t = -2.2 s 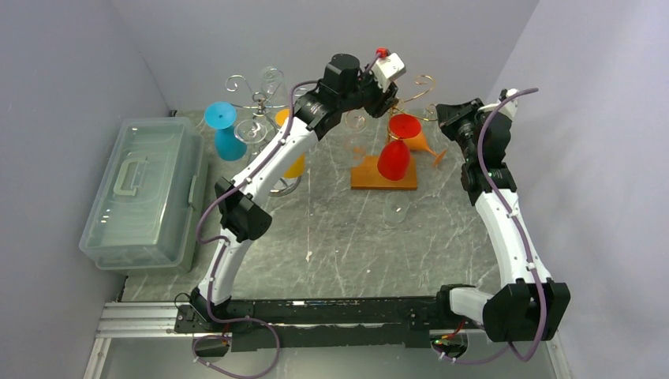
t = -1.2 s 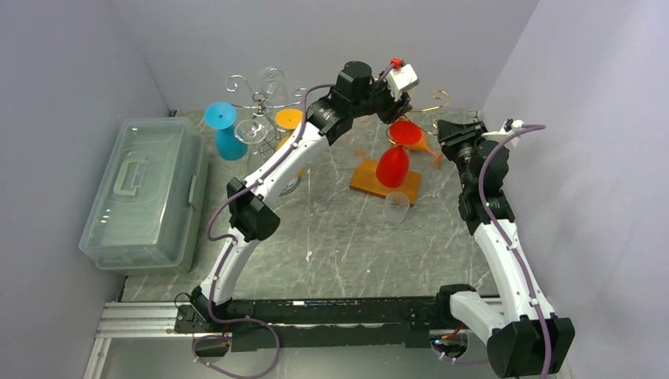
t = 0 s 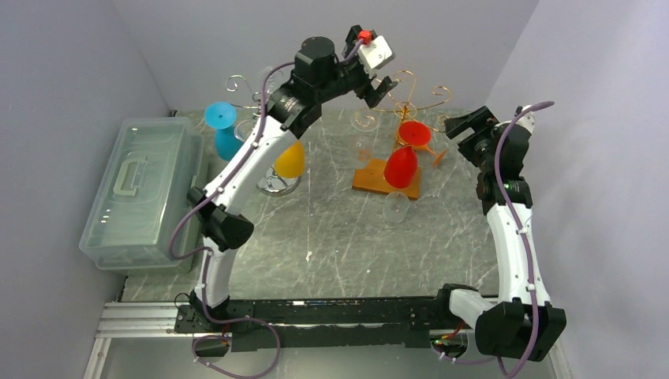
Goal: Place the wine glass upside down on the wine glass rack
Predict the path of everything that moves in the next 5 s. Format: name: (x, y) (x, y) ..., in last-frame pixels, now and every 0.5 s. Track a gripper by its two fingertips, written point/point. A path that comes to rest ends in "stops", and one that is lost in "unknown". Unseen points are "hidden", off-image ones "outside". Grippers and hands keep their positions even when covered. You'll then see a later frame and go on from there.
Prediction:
robot's left gripper: (379, 52)/(398, 84) (369, 88)/(381, 119) (367, 94)/(377, 129) (386, 93)/(394, 128) (388, 90)/(395, 121) (384, 82)/(392, 112) (381, 79)/(390, 109) (355, 76)/(369, 112) (367, 86)/(381, 119) (384, 87)/(397, 110) (399, 91)/(408, 110)
robot's right gripper: (449, 121)/(466, 139) (450, 110)/(469, 131) (449, 88)/(463, 103) (445, 84)/(450, 91) (448, 89)/(448, 89) (452, 94)/(452, 94) (456, 96)/(456, 96) (453, 95)/(459, 104) (473, 96)/(488, 121) (461, 164)/(461, 165) (436, 175)/(436, 175)

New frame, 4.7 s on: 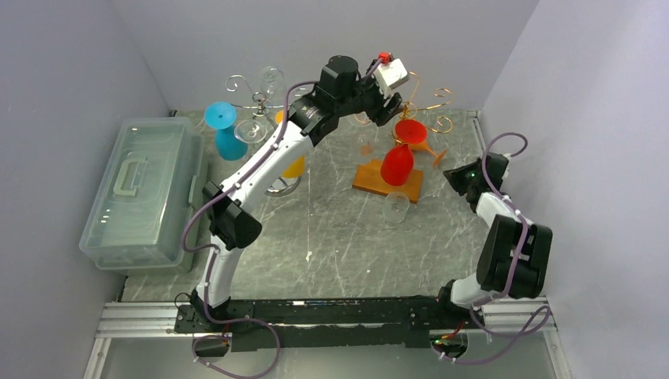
gold wire rack with wooden base: (400, 136) (400, 136) (400, 136) (400, 136) (395, 135) (388, 134) (382, 133) stops
red wine glass: (401, 153) (401, 153) (401, 153) (401, 153) (394, 153) (382, 153) (372, 153) stops
second clear wine glass: (367, 134) (366, 133) (365, 133) (364, 133) (358, 131) (349, 128) (341, 125) (340, 124) stops
robot's left gripper: (394, 90)/(404, 109) (401, 94)/(409, 113) (401, 96)/(409, 113) (401, 97)/(408, 113) (397, 97)/(402, 107) (391, 96)/(395, 105) (383, 74)/(397, 99) (380, 60)/(393, 96) (421, 143)/(413, 173) (423, 133)/(420, 153) (417, 136)/(417, 138)
robot's right gripper: (446, 172)/(446, 172) (429, 184)/(429, 184) (421, 189)/(421, 189) (426, 200)/(426, 200) (404, 196)/(404, 196) (419, 192)/(421, 195) (438, 111)/(447, 125) (429, 80)/(437, 92) (425, 83)/(428, 88) (426, 87)/(426, 88) (429, 90)/(429, 90)

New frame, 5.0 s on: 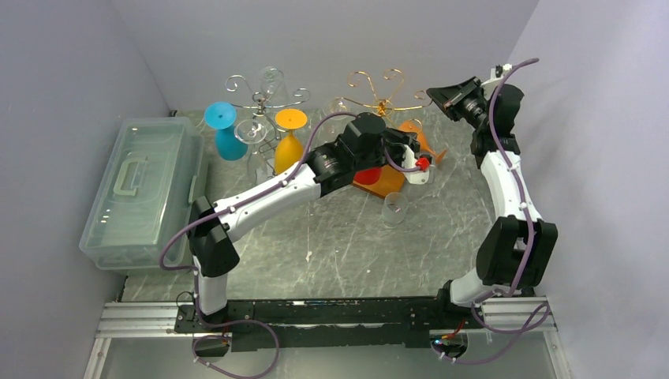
red wine glass: (370, 154) (367, 148) (365, 149) (367, 148) (366, 138) (362, 131) stops
second clear wine glass: (338, 120) (342, 113) (341, 113) (342, 112) (352, 101) (355, 97) (353, 95) (350, 95) (354, 95) stops
robot's left gripper: (417, 136)/(416, 138) (410, 133)/(410, 137) (409, 127)/(407, 146) (413, 137)/(413, 140) (407, 137)/(407, 139) (399, 134)/(399, 135) (390, 130)/(389, 131) (386, 127)/(385, 128) (392, 132)/(392, 134) (395, 128)/(393, 148) (402, 130)/(401, 138)
robot's right gripper: (429, 91)/(429, 91) (436, 99)/(437, 99) (437, 102)/(437, 103) (438, 104)/(438, 105) (446, 112)/(446, 113) (443, 114)/(443, 115) (442, 114)/(454, 136) (432, 95)/(443, 116) (435, 77)/(442, 94) (432, 84)/(433, 87) (435, 87)/(436, 88)

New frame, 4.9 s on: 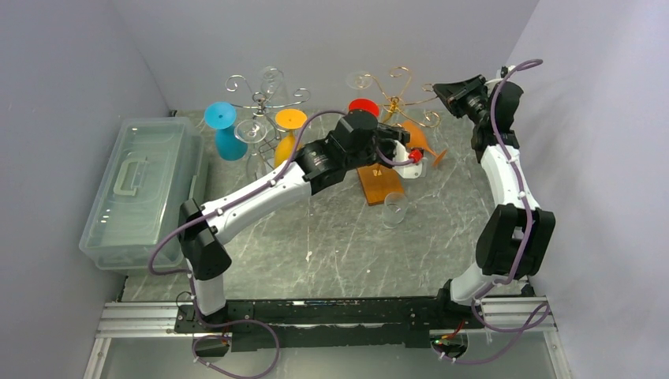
clear wine glass: (397, 209) (397, 209) (397, 209) (397, 209) (397, 209) (397, 209) (397, 209) (397, 209) (396, 211) (386, 197) (361, 186)
red wine glass: (361, 131) (363, 127) (355, 113) (344, 112) (345, 114) (358, 113) stops
second clear wine glass: (356, 96) (366, 94) (375, 89) (367, 89) (370, 90) (375, 90) stops
robot's left gripper: (403, 130)/(402, 141) (397, 133)/(397, 134) (379, 122)/(379, 123) (377, 113)/(379, 148) (348, 94)/(360, 138) (307, 85)/(329, 121) (270, 110)/(296, 140) (266, 145)/(291, 172) (280, 155)/(301, 181) (302, 173)/(319, 192) (312, 184)/(327, 201)
robot's right gripper: (434, 86)/(435, 88) (443, 93)/(444, 94) (441, 98)/(441, 99) (428, 93)/(432, 101) (430, 91)/(447, 112) (440, 124)/(463, 142) (406, 192)/(431, 205) (401, 203)/(419, 212) (405, 209)/(407, 210) (396, 196)/(398, 196) (365, 174)/(367, 174)

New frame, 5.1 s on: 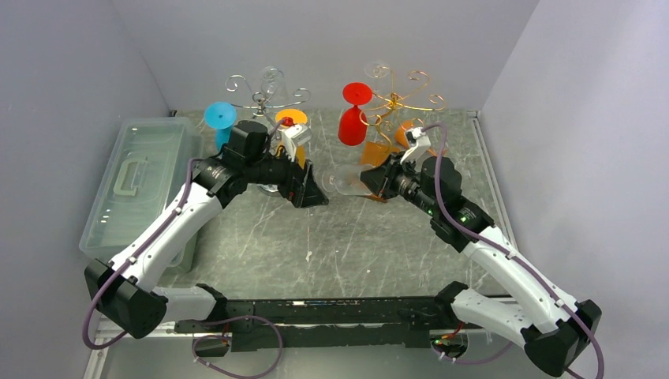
clear wine glass: (353, 183) (341, 182) (329, 181) (326, 180) (323, 178) (328, 179) (349, 175) (391, 162) (386, 158) (389, 148) (387, 137)
robot's left gripper: (314, 185)/(328, 201) (315, 182)/(326, 201) (313, 179)/(313, 179) (303, 155)/(304, 156) (315, 168)/(315, 169) (318, 157)/(318, 158) (324, 142)/(319, 171) (324, 133)/(322, 171) (319, 131)/(318, 171) stops
robot's right gripper: (360, 173)/(362, 173) (344, 176)/(346, 175) (335, 180)/(342, 176) (344, 201)/(358, 175) (318, 204)/(327, 179) (308, 213)/(319, 190) (330, 201)/(344, 183) (377, 180)/(397, 170) (372, 176)/(391, 167) (376, 164)/(396, 155) (375, 150)/(395, 143)

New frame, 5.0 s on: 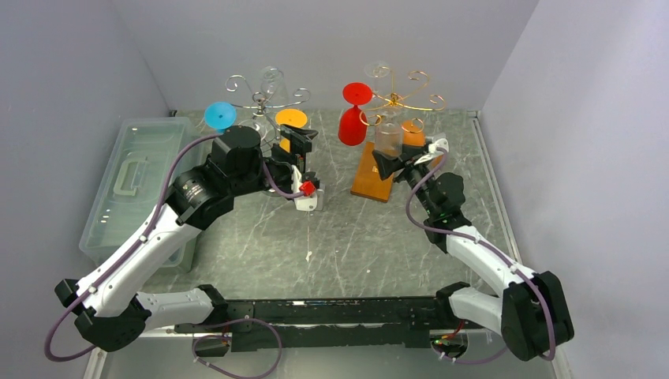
clear wine glass: (388, 137) (381, 133) (374, 129) (370, 129) (367, 130) (367, 132) (369, 137) (369, 137) (367, 135) stops
red wine glass: (353, 115) (353, 115) (353, 114) (351, 113) (349, 113) (350, 114) (344, 119) (343, 120) (344, 121) (345, 121) (339, 121)
second clear wine glass: (375, 90) (375, 90) (375, 90) (375, 90) (375, 90) (374, 90) (364, 92) (362, 92) stops
robot's left gripper: (317, 134)/(315, 172) (318, 135)/(315, 173) (317, 136)/(315, 174) (317, 137)/(315, 174) (318, 136)/(315, 174) (319, 137)/(315, 174) (321, 138)/(318, 175) (325, 131)/(323, 168) (327, 126)/(327, 164) stops
robot's right gripper: (375, 150)/(394, 142) (368, 147)/(386, 140) (361, 144)/(379, 136) (357, 145)/(374, 136) (355, 147)/(372, 137) (355, 151)/(372, 139) stops

